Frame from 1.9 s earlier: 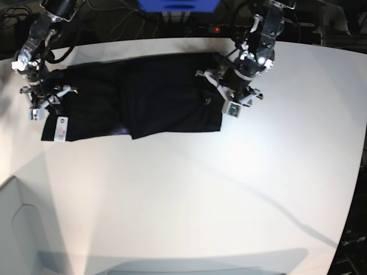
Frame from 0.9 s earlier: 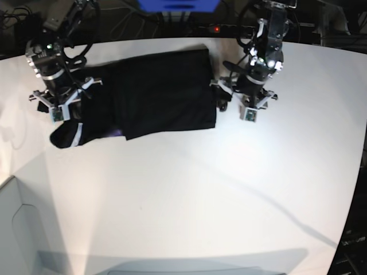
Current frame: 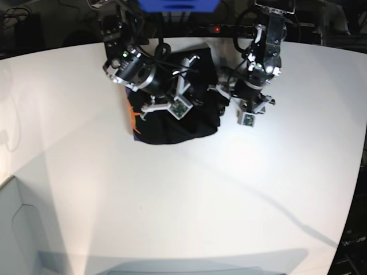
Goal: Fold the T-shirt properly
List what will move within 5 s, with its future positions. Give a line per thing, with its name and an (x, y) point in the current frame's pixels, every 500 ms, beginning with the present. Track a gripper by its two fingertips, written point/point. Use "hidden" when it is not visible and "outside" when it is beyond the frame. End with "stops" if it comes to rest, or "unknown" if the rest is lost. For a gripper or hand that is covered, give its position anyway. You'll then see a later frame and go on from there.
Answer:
black T-shirt with orange print: (174, 99) (174, 98) (176, 98) (177, 97) (177, 97) (177, 97) (177, 97) (179, 96) (181, 92) (184, 90) (183, 90)
robot's left gripper: (238, 115)/(221, 111) (239, 113)/(221, 109) (265, 116)/(246, 114) (309, 108)/(292, 110) (294, 101)/(275, 106) (235, 87)/(215, 87) (213, 80)/(197, 79) (207, 74)/(205, 74) (211, 60)/(209, 60) stops
robot's right gripper: (199, 103)/(196, 106) (204, 102)/(201, 105) (201, 105)/(187, 121) (179, 94)/(164, 108) (158, 108)/(142, 120) (159, 107)/(142, 120) (159, 106)/(143, 118) (159, 106)/(143, 118) (160, 108)/(144, 120) (154, 105)/(154, 106) (161, 116)/(160, 116)

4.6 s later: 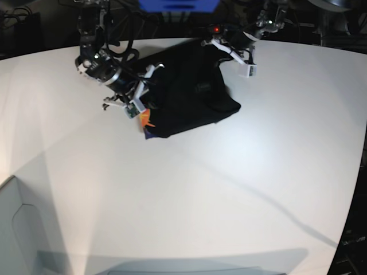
black T-shirt with orange print: (184, 89) (183, 90) (182, 90) (185, 89) (187, 88) (187, 88) (187, 89) (186, 90) (185, 92) (185, 92) (178, 96)
robot's left gripper: (211, 60)/(209, 60) (211, 60)/(209, 60) (211, 59)/(210, 59) (215, 61)/(210, 60) (223, 68)/(208, 65) (224, 87)/(209, 85) (228, 109)/(214, 109) (232, 113)/(218, 115) (235, 95)/(221, 95) (229, 90)/(213, 91) (212, 92)/(208, 92)
robot's right gripper: (157, 104)/(156, 105) (172, 122)/(171, 123) (174, 121)/(173, 122) (167, 112)/(167, 113) (165, 90)/(164, 90) (166, 89)/(165, 90) (166, 90)/(165, 91) (165, 92)/(164, 93) (163, 104)/(162, 105) (169, 98)/(156, 109) (144, 107)/(130, 116)

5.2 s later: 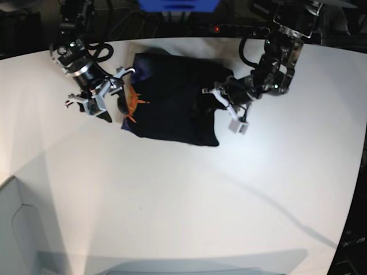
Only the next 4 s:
black T-shirt with orange print: (174, 99) (159, 104) (145, 109) (130, 114) (136, 115) stops
robot's left gripper: (207, 106)/(203, 106) (169, 137)/(166, 133) (138, 153)/(132, 138) (188, 208)/(174, 192) (296, 146)/(279, 142) (294, 115)/(283, 112) (312, 67)/(312, 67) outside outside
robot's right gripper: (127, 113)/(113, 120) (83, 118)/(68, 119) (69, 112)/(55, 112) (76, 115)/(62, 115) (98, 101)/(84, 102) (101, 112)/(85, 115) (98, 75)/(97, 75) (90, 16)/(89, 16) (114, 11)/(113, 11)

